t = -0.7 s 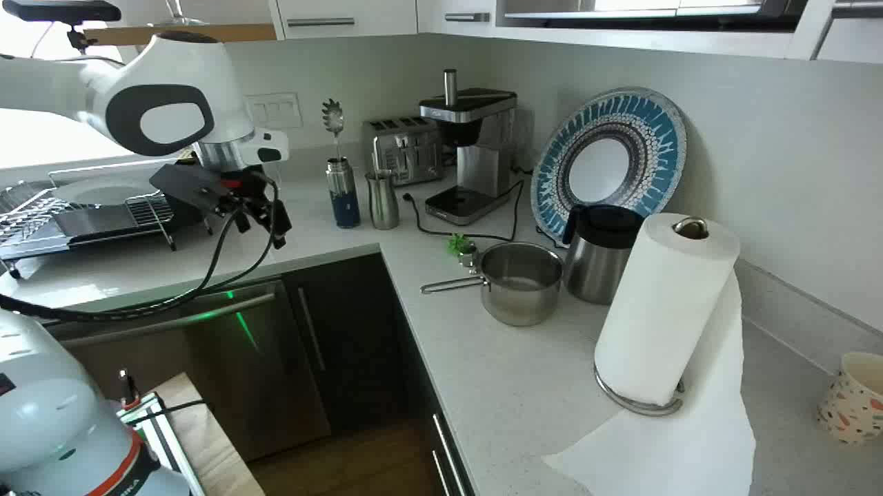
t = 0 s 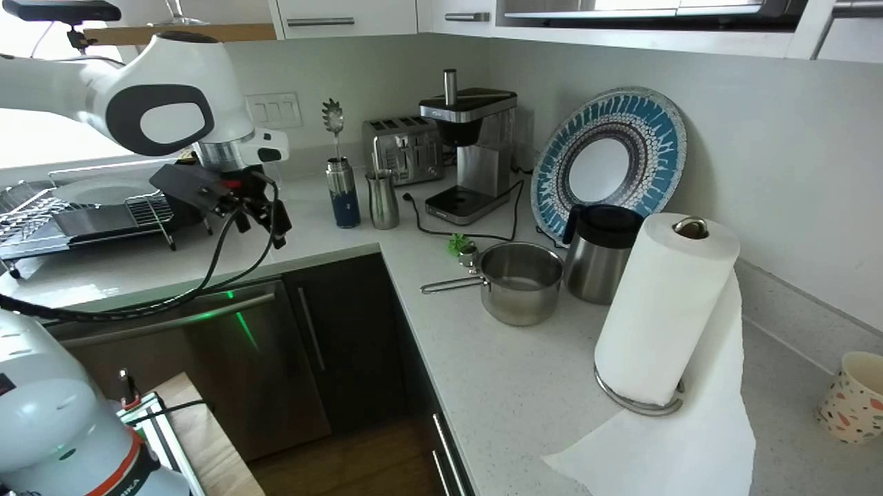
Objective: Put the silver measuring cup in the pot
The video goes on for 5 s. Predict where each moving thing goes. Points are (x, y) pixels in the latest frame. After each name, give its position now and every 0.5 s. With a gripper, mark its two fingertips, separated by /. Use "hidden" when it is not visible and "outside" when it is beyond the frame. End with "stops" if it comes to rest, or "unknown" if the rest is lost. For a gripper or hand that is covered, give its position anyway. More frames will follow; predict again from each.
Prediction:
gripper: (282, 246)/(249, 232) (282, 246)/(249, 232) (346, 208)/(315, 199) (400, 205)/(368, 195) (401, 204)/(368, 194) (430, 234)/(390, 224) (456, 238)/(415, 233) (466, 243)/(425, 247) (479, 257)/(442, 265) (487, 249)/(453, 259) (489, 250)/(457, 261)

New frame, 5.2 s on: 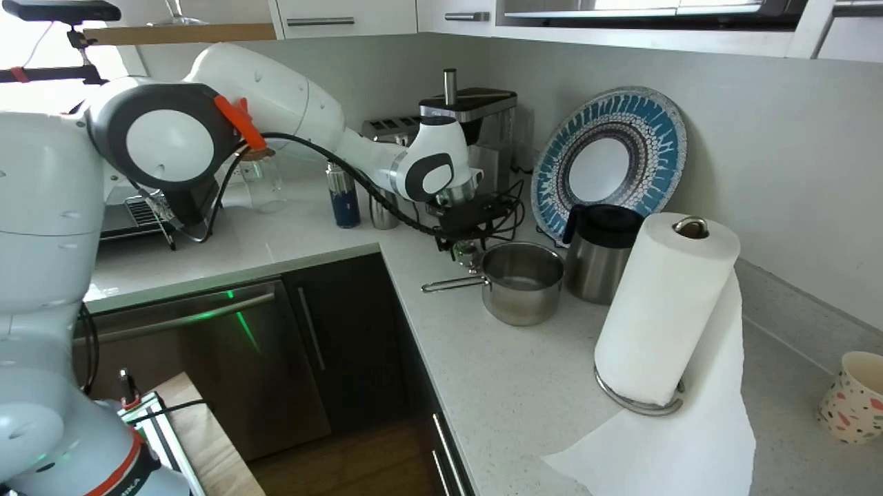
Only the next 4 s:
silver measuring cup: (466, 254) (466, 247) (457, 212) (445, 203) (474, 218) (506, 234) (521, 257) (516, 264) hidden
small green ball: (458, 245) (457, 243) (447, 238) (435, 241) stops
gripper: (483, 249)/(455, 259) (479, 251)/(460, 257) (468, 210)/(449, 218) (458, 197)/(437, 203) (452, 222)/(427, 224) (509, 223)/(484, 229) (536, 253)/(512, 257) (531, 259)/(509, 262) (522, 249)/(488, 253)

